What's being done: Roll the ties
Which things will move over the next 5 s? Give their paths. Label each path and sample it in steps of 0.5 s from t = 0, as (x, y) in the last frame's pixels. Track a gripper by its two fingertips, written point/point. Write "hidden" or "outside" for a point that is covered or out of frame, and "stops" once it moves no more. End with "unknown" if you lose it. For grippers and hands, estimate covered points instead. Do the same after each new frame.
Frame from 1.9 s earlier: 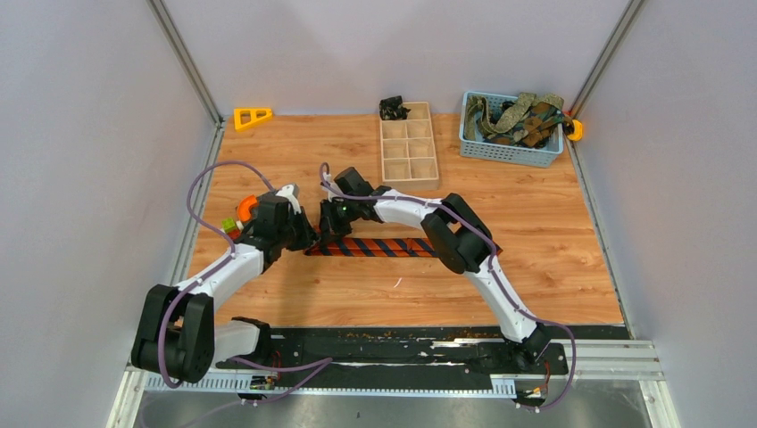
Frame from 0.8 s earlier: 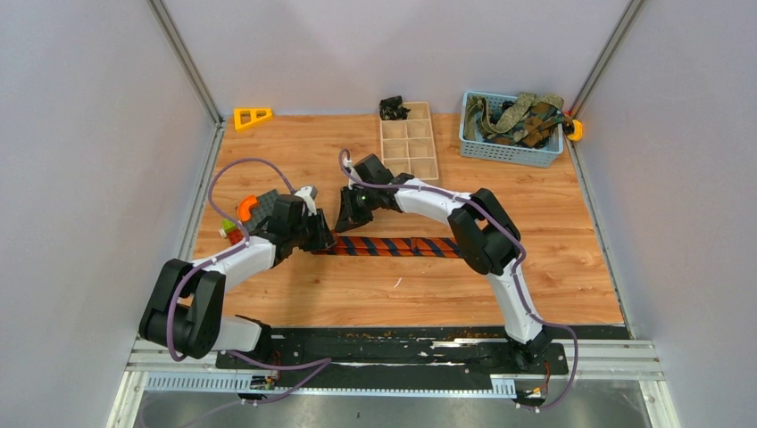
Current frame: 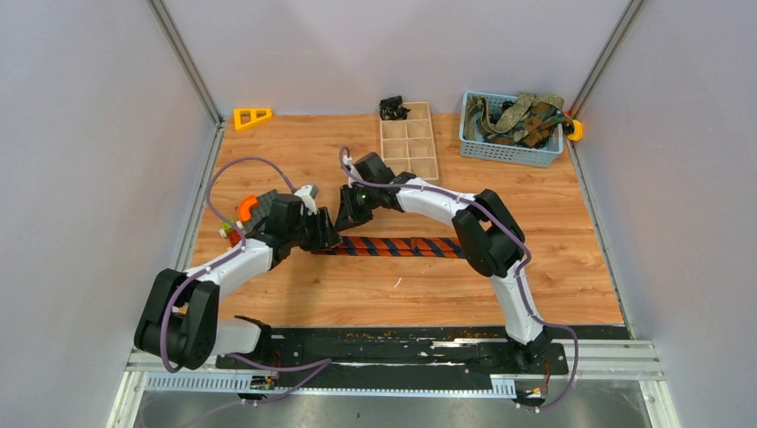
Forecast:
robot's left gripper: (328, 240)/(342, 239) (322, 239)/(338, 238) (312, 238)/(330, 236) (309, 233)/(327, 231) (303, 236)/(315, 235) (307, 261)/(313, 260) (317, 265)/(321, 265) (323, 255)/(326, 254) (323, 254)/(326, 254) (313, 262)/(321, 260) (296, 257)/(317, 253)
robot's right gripper: (336, 230)/(337, 230) (334, 236)/(336, 236) (338, 240)/(339, 240) (338, 241)/(340, 241) (329, 227)/(332, 227) (326, 220)/(328, 220) (327, 229)/(328, 229) (324, 236)/(325, 236) (322, 239)/(323, 239) (323, 237)/(325, 237) (332, 218)/(336, 217)

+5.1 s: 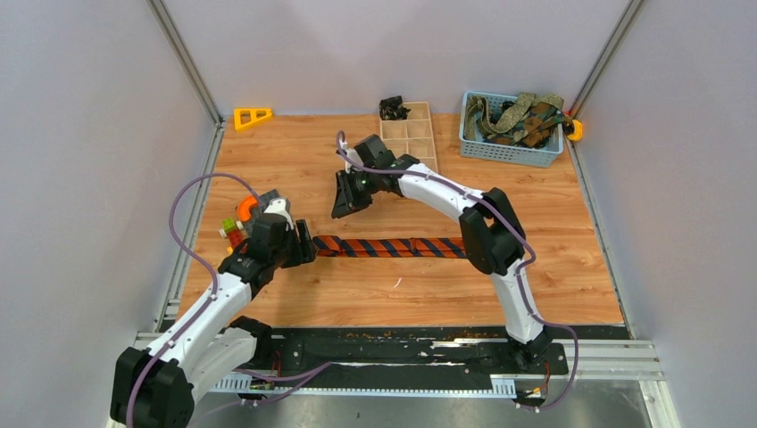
robot's left gripper: (294, 253)/(315, 249) (295, 247)/(316, 242) (297, 244)/(317, 240) (299, 242)/(320, 238) (300, 243)/(321, 239) (302, 243)/(323, 239) (306, 246)/(326, 242) (313, 245)/(329, 243) (321, 245)/(329, 243) stops
robot's right gripper: (333, 217)/(337, 217) (329, 230)/(330, 230) (329, 241)/(329, 241) (333, 241)/(334, 241) stops

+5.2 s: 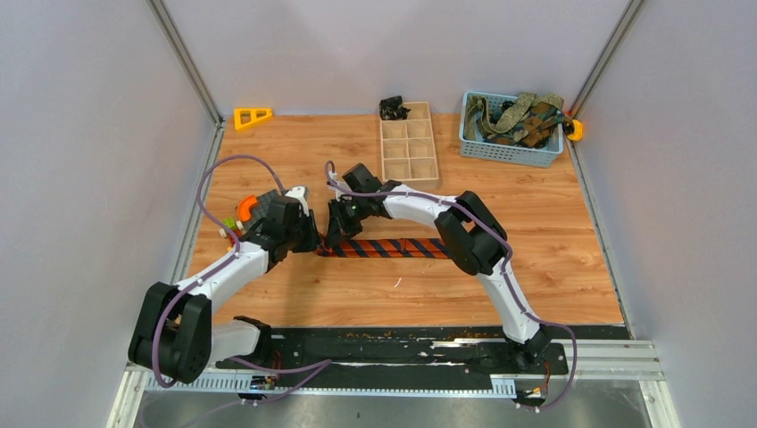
robot's left gripper: (315, 241)/(321, 240) (308, 240)/(314, 239) (310, 236)/(316, 236) (317, 240)/(323, 240) (324, 238)/(330, 238) (327, 239)/(333, 239) (329, 237)/(344, 238) (329, 237)/(347, 238) (304, 223)/(329, 222) (288, 242)/(312, 238) (293, 239)/(317, 234)
robot's right gripper: (326, 246)/(327, 246) (317, 246)/(318, 246) (316, 248)/(316, 248) (319, 252)/(319, 252) (327, 249)/(327, 249) (340, 244)/(341, 244) (351, 241)/(352, 241) (350, 239)/(351, 239) (342, 237)/(343, 237) (329, 237)/(330, 237) (333, 243)/(334, 243)

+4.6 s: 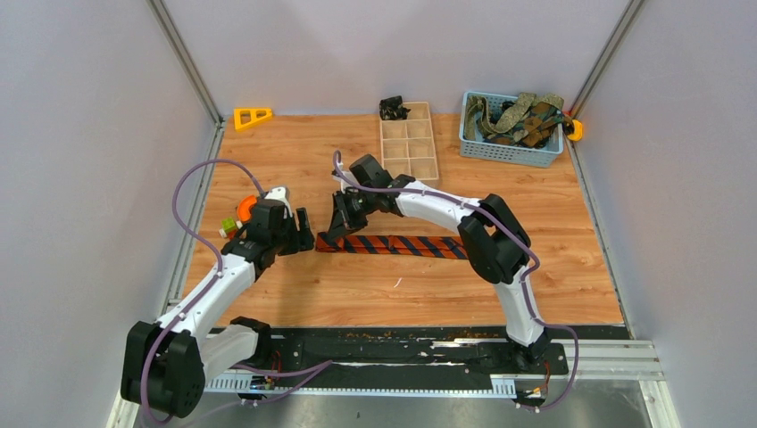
robot's left gripper: (288, 242)/(312, 238) (293, 239)/(317, 234) (301, 238)/(324, 235) (305, 238)/(327, 235) (312, 243)/(331, 240) (321, 241)/(332, 238) (327, 239)/(332, 238) (322, 241)/(327, 240) (320, 239)/(325, 237) (317, 235)/(323, 234) (315, 231)/(322, 230)

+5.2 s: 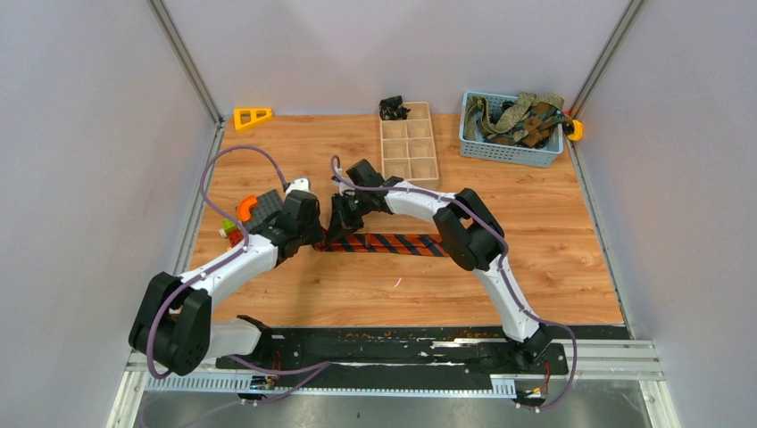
robot's left gripper: (314, 231)/(320, 230) (314, 231)/(320, 230) (322, 232)/(329, 232) (326, 233)/(333, 233) (327, 232)/(342, 232) (321, 227)/(346, 227) (301, 220)/(330, 219) (280, 236)/(307, 230) (283, 236)/(309, 230) (289, 237)/(314, 232) (300, 239)/(324, 234)
robot's right gripper: (327, 240)/(328, 240) (321, 240)/(322, 240) (327, 243)/(328, 243) (336, 236)/(337, 236) (344, 233)/(345, 234) (346, 230)/(347, 231) (340, 227)/(341, 227) (319, 227)/(321, 227) (326, 234)/(328, 234) (334, 239)/(336, 239) (336, 239)/(337, 239)

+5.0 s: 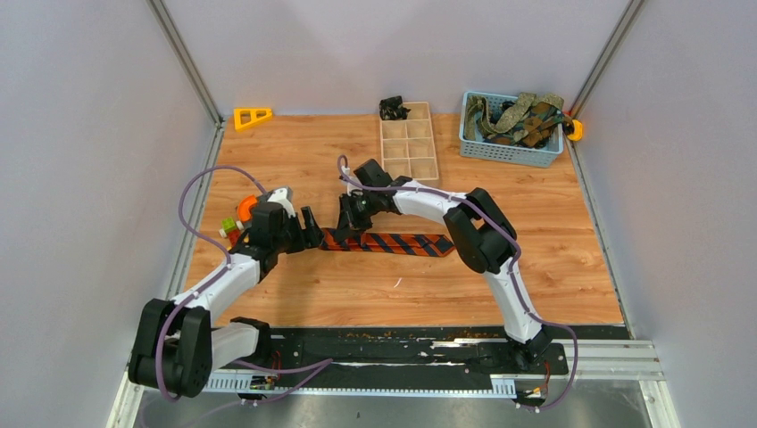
orange and navy striped tie: (387, 244) (387, 244) (388, 244) (389, 244) (389, 244) (390, 243) (390, 242) (390, 242) (384, 242) (374, 241) (370, 241)
robot's left gripper: (299, 239)/(323, 234) (304, 241)/(327, 237) (305, 241)/(327, 237) (308, 240)/(330, 236) (318, 238)/(335, 235) (326, 236)/(338, 234) (332, 235)/(338, 234) (332, 234)/(338, 233) (330, 231)/(336, 231) (320, 230)/(327, 230) (318, 227)/(325, 228)

